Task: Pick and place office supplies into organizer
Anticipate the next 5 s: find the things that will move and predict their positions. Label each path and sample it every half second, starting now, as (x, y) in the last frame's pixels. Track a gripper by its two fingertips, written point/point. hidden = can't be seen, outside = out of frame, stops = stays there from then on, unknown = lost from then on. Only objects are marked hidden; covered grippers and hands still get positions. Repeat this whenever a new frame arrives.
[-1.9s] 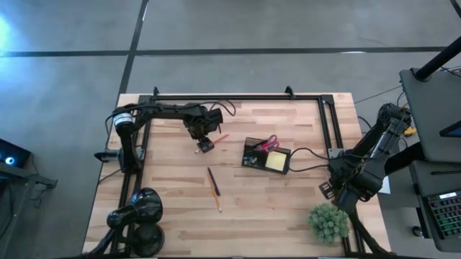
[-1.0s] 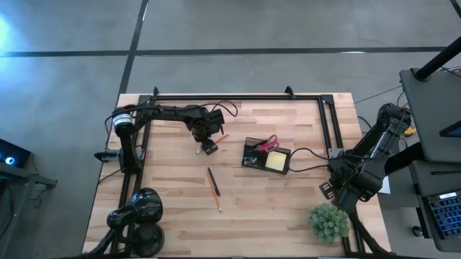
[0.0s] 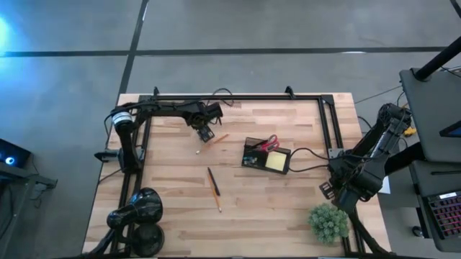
robot's left gripper: (198, 123)/(202, 129) (206, 135)/(209, 140) (202, 134)/(205, 139) (204, 132)/(209, 138) (204, 135)/(208, 141) (203, 137)/(205, 141) (204, 138)/(205, 139) (227, 149)/(227, 149) (213, 129)/(214, 130) (211, 135)/(211, 142) (213, 131)/(213, 137)

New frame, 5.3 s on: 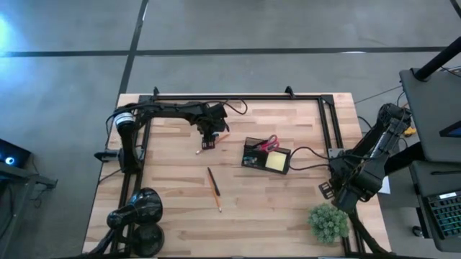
robot's left gripper: (212, 133)/(212, 139) (214, 132)/(214, 136) (214, 133)/(214, 133) (232, 160)/(232, 161) (257, 165)/(257, 166) (256, 160)/(256, 160) (254, 157)/(254, 161) (242, 151)/(242, 161) (210, 139)/(214, 143) (212, 141)/(215, 145) (213, 143)/(217, 146)

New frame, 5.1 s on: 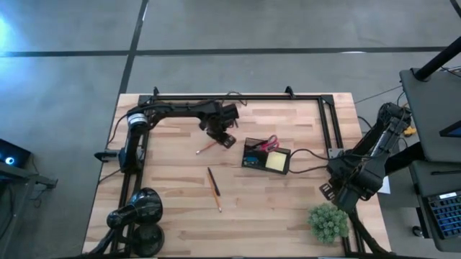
robot's left gripper: (219, 140)/(222, 143) (228, 132)/(228, 132) (230, 135)/(230, 135) (230, 131)/(230, 131) (226, 132)/(226, 132) (229, 134)/(229, 134) (228, 139)/(228, 139) (229, 139)/(229, 139) (228, 140)/(228, 140) stops
robot's right gripper: (335, 181)/(338, 179) (335, 181)/(338, 179) (335, 181)/(338, 179) (335, 181)/(337, 179) (335, 181)/(338, 179) (335, 181)/(338, 179) (335, 181)/(338, 179) (335, 180)/(338, 178) (335, 180)/(338, 178) (335, 180)/(338, 178) (319, 175)/(321, 173)

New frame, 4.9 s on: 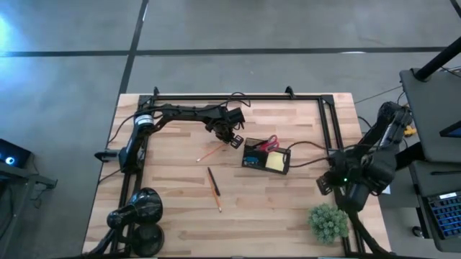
robot's left gripper: (227, 143)/(227, 143) (224, 145)/(224, 145) (223, 144)/(223, 144) (221, 146)/(221, 146) (223, 147)/(223, 147) (222, 149)/(222, 149) (220, 149)/(220, 149) stops
robot's right gripper: (321, 176)/(324, 175) (297, 170)/(299, 168) (250, 172)/(252, 171) (221, 183)/(222, 179) (212, 179)/(211, 175) (214, 171)/(214, 164) (216, 167)/(214, 159) (234, 156)/(233, 147) (223, 167)/(220, 159) (220, 172)/(216, 165) (217, 164)/(216, 157)

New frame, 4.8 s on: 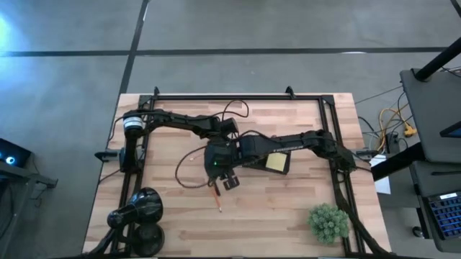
robot's right gripper: (216, 171)/(213, 163) (222, 148)/(221, 142) (208, 161)/(209, 156) (215, 169)/(218, 165) (200, 157)/(205, 157) (206, 160)/(210, 162) (214, 174)/(219, 172) (206, 172)/(204, 166) (199, 161)/(197, 156) (199, 166)/(198, 160) (203, 167)/(201, 161)

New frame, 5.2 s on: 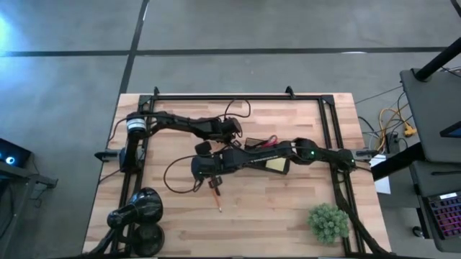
orange pencil: (213, 147) (215, 151) (215, 153) hidden (218, 158) (216, 156) (215, 154) (214, 148) (211, 146) (204, 159) (204, 159)
robot's left gripper: (226, 145)/(226, 145) (229, 150)/(229, 150) (229, 152)/(229, 152) (229, 153)/(229, 153) (230, 157)/(230, 157) (229, 151)/(229, 151) (228, 151)/(228, 151) (225, 143)/(225, 143) (226, 136)/(226, 136) (230, 151)/(230, 151) (183, 147)/(183, 147)
robot's right gripper: (203, 167)/(201, 161) (200, 177)/(199, 171) (201, 187)/(201, 181) (234, 172)/(232, 167) (221, 158)/(220, 153) (230, 189)/(229, 185) (245, 139)/(245, 134) (245, 140)/(246, 136) (242, 144)/(243, 139) (246, 137)/(248, 133) (254, 133)/(255, 130)

